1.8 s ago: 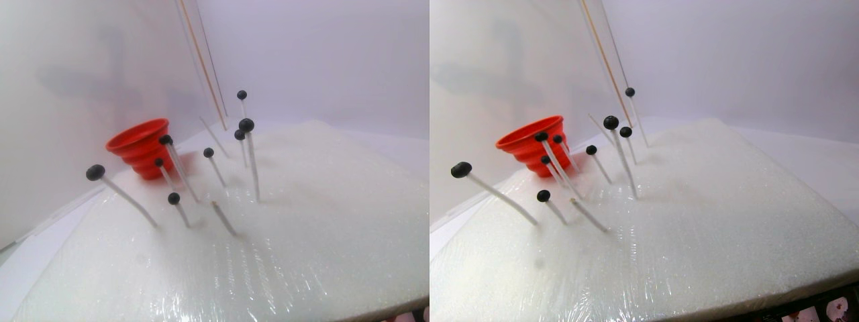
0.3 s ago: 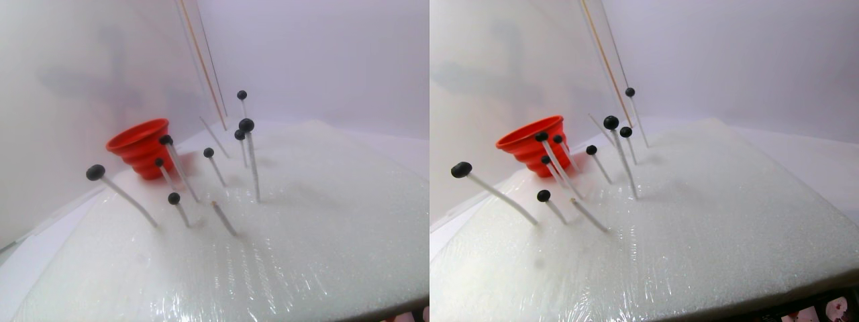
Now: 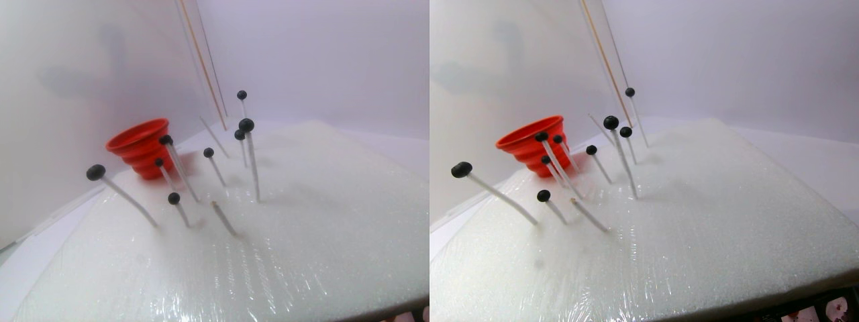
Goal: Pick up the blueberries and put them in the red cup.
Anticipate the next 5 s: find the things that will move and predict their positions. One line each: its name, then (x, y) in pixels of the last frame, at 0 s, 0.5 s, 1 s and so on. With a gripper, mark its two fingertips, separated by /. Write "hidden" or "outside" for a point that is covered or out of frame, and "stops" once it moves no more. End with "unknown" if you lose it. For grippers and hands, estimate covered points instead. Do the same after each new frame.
black gripper with red fingertips: outside outside outside outside outside outside outside (211, 5)/(243, 3) (222, 34)/(254, 30) (225, 55)/(257, 50) (227, 82)/(256, 78)

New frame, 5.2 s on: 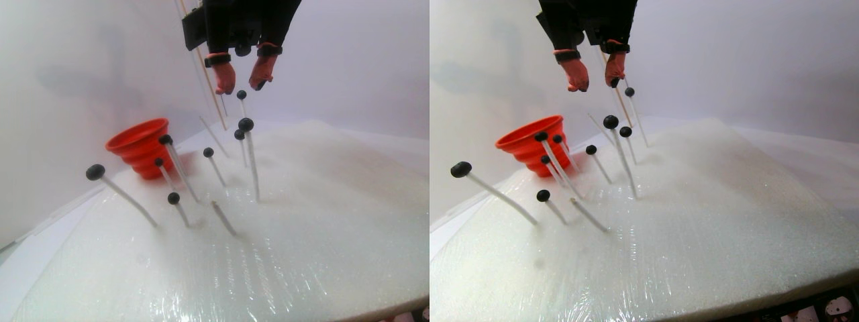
large blueberry: (246, 125) (246, 125) (246, 125) (246, 125) (246, 125) (244, 120) (240, 107) (236, 94) (213, 83) (192, 82) (176, 86)
black gripper with red fingertips: (228, 93)/(255, 89) (228, 99)/(254, 95) (224, 115)/(252, 111) (226, 126)/(253, 122) (230, 132)/(256, 126) (231, 129)/(256, 123) (227, 115)/(252, 110) (224, 102)/(248, 98) (201, 91)/(224, 89) (181, 89)/(204, 86) (165, 92)/(187, 89)

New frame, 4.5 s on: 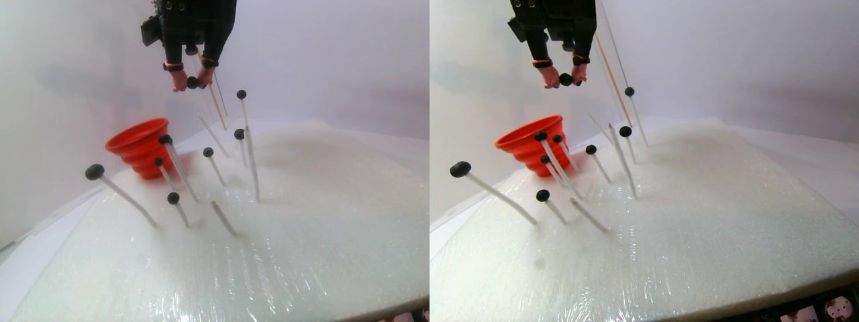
large blueberry: (192, 82) (176, 86) (160, 90) (147, 95) (141, 102) (139, 108) (140, 113) hidden hidden hidden hidden
black gripper with red fingertips: (181, 89)/(204, 86) (165, 92)/(187, 89) (149, 96)/(170, 93) (137, 101)/(157, 98) (132, 107)/(151, 104) (129, 114)/(148, 110) (129, 118)/(149, 114) (126, 120)/(149, 116) (128, 120)/(150, 116) (135, 115)/(156, 111) (144, 112)/(165, 108)

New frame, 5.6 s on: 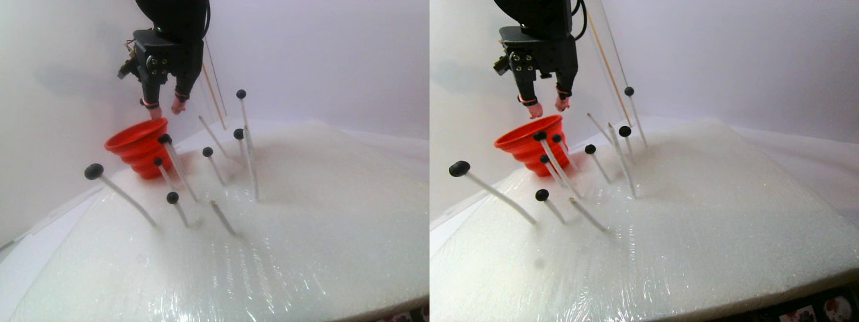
small blueberry: (169, 142) (169, 142) (169, 142) (169, 142) (169, 142) (169, 142) (169, 142) (170, 140) (170, 140) (168, 134) (164, 122)
black gripper with red fingertips: (156, 118)/(177, 114) (158, 120)/(178, 116) (158, 133)/(178, 129) (160, 139)/(180, 135) (160, 141)/(180, 137) (160, 143)/(180, 139) (160, 143)/(180, 139) (161, 142)/(179, 138) (160, 143)/(179, 139) (159, 137)/(177, 132) (155, 125)/(172, 120)

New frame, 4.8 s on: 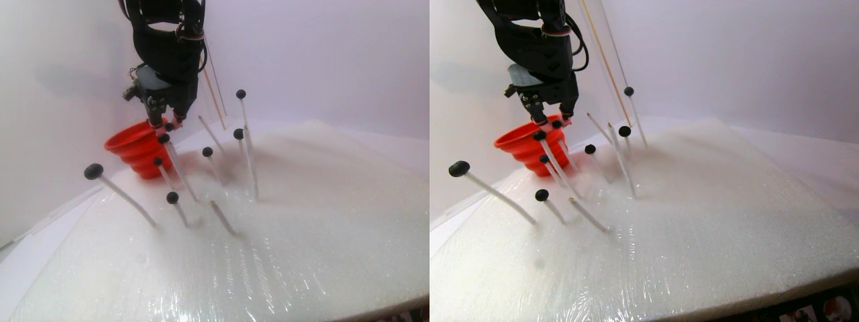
small blueberry: (168, 127) (158, 114) (148, 106) hidden hidden hidden hidden hidden hidden hidden hidden
black gripper with red fingertips: (158, 130)/(176, 125) (149, 118)/(166, 114) (138, 111)/(156, 107) (136, 122)/(155, 118) (134, 130)/(154, 125) (132, 126)/(156, 122) (131, 127)/(156, 122) (129, 135)/(156, 129) (140, 138)/(164, 132) (142, 150)/(166, 142) (141, 161)/(168, 152)

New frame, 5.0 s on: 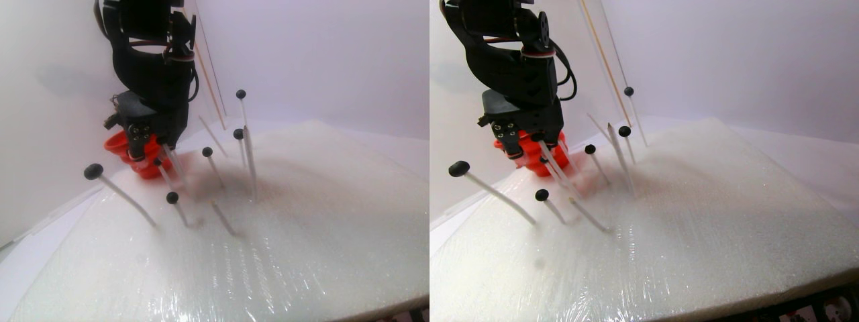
small blueberry: (158, 162) (158, 162) (159, 160) (158, 161) (156, 162) (155, 163) (156, 162) (157, 160) (157, 150) (158, 138) (160, 130)
black gripper with red fingertips: (141, 161)/(168, 152) (150, 165)/(173, 156) (149, 165)/(173, 157) (145, 165)/(170, 157) (143, 165)/(168, 157) (143, 170)/(167, 161) (145, 169)/(167, 160) (148, 166)/(167, 157) (148, 157)/(167, 149) (149, 144)/(168, 138) (150, 134)/(169, 129)

